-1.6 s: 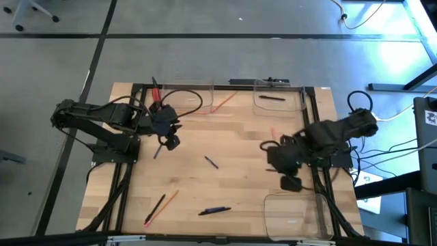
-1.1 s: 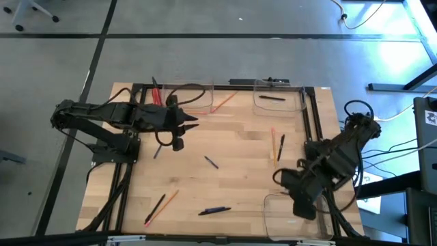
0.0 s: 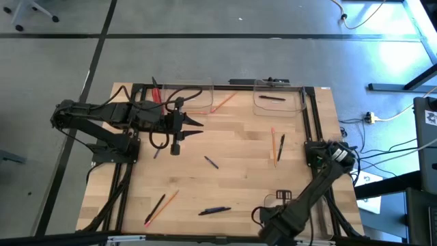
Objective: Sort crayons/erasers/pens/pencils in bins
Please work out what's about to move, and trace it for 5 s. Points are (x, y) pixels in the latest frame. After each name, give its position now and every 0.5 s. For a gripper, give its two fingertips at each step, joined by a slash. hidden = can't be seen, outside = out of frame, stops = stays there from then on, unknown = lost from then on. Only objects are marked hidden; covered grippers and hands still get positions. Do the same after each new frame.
robot's left gripper: (203, 126)/(203, 131) (203, 126)/(203, 131) (203, 126)/(203, 131) (203, 126)/(203, 131) (190, 118)/(190, 122) (165, 127)/(168, 130) (155, 152)/(158, 154) (151, 181)/(154, 183) (152, 197)/(155, 199) (153, 207)/(155, 209) (158, 203)/(160, 205)
robot's right gripper: (283, 218)/(283, 216) (282, 215)/(282, 213) (282, 212)/(283, 209) (287, 210)/(288, 204) (268, 207)/(270, 201) (244, 186)/(246, 180) (241, 143)/(244, 137) (238, 130)/(240, 124) (234, 131)/(236, 125) stops

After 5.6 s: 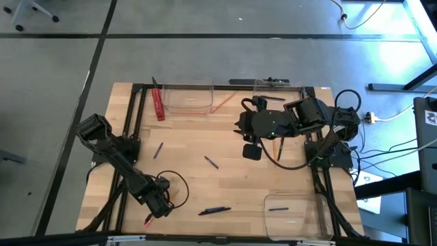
black pen: (155, 208) (154, 208) (155, 203) (163, 190) (178, 167) (189, 146) (200, 125) (209, 130) stops
robot's left gripper: (158, 202)/(160, 204) (158, 201)/(159, 202) (158, 198)/(158, 198) (168, 184)/(168, 184) (183, 163)/(183, 163) (196, 139)/(196, 139) (207, 123)/(207, 123) (212, 131)/(212, 131) stops
robot's right gripper: (235, 131)/(236, 125) (235, 131)/(236, 125) (235, 131)/(236, 125) (235, 133)/(236, 127) (239, 135)/(240, 129) (236, 140)/(236, 134) (231, 130)/(232, 124) (222, 126)/(223, 120) (219, 130)/(219, 124) stops

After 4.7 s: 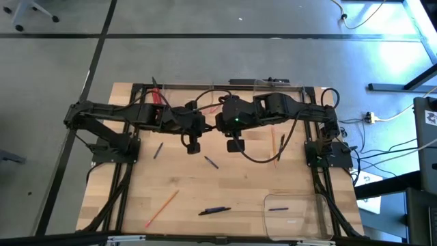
black pen: (209, 129) (209, 129) (209, 129) (209, 129) (209, 129) (209, 129) (209, 129) (210, 129) (212, 129) (214, 128) (219, 125)
robot's left gripper: (211, 129)/(211, 129) (212, 129)/(212, 129) (212, 129)/(212, 129) (212, 129)/(212, 129) (212, 129)/(212, 129) (212, 129)/(212, 130) (212, 128)/(212, 130) (211, 128)/(212, 130) (212, 129)/(212, 130) (211, 127)/(212, 132) (204, 121)/(204, 126)

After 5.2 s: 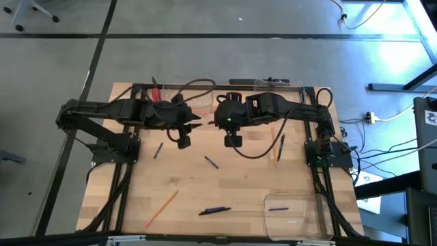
black pen: (222, 123) (244, 101) (269, 89) (272, 92) (271, 96) (270, 101) (269, 107) stops
robot's left gripper: (201, 119)/(202, 124) (194, 119)/(195, 124) (194, 119)/(195, 124) (195, 112)/(196, 117) (194, 103)/(196, 108) (195, 101)/(197, 106) (195, 101)/(197, 106) (195, 101)/(197, 106) (194, 102)/(196, 107) (181, 109)/(184, 112) (180, 109)/(183, 113)
robot's right gripper: (222, 123)/(222, 120) (242, 97)/(243, 94) (265, 88)/(266, 86) (273, 93)/(274, 91) (269, 96)/(270, 95) (270, 100)/(271, 99) (270, 100)/(272, 98) (270, 101)/(273, 98) (271, 95)/(274, 92) (266, 111)/(270, 110) (272, 127)/(277, 126)

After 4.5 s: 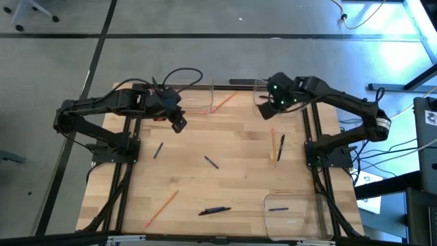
orange pencil: (274, 147) (274, 147) (274, 147) (275, 146) (277, 145) (276, 146) (271, 143) (253, 134) (236, 118) (217, 101) (200, 95)
robot's right gripper: (266, 111)/(270, 110) (272, 127)/(277, 126) (272, 132)/(276, 132) (273, 130)/(278, 130) (270, 131)/(274, 131) (271, 132)/(273, 131) (266, 129)/(267, 129) (244, 117)/(245, 117) (222, 89)/(222, 87) (194, 76)/(195, 74) (182, 81)/(183, 79)

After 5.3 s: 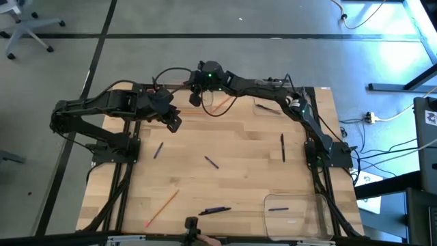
orange pencil: (196, 96) (195, 99) (194, 99) (193, 102) (190, 108) stops
robot's left gripper: (177, 109)/(180, 112) (177, 109)/(180, 112) (177, 109)/(180, 112) (177, 109)/(180, 112) (176, 109)/(179, 112) (163, 115)/(167, 118) (158, 127)/(162, 130) (158, 136)/(160, 140) (158, 138)/(160, 141) (160, 138)/(163, 142) (163, 149)/(165, 154)
robot's right gripper: (182, 85)/(183, 84) (183, 89)/(183, 88) (184, 91)/(185, 90) (184, 92)/(185, 90) (184, 93)/(186, 88) (199, 101)/(200, 97) (216, 136)/(216, 132) (215, 152)/(217, 146) (214, 162)/(218, 156) (211, 163)/(215, 157) (210, 163)/(213, 157)

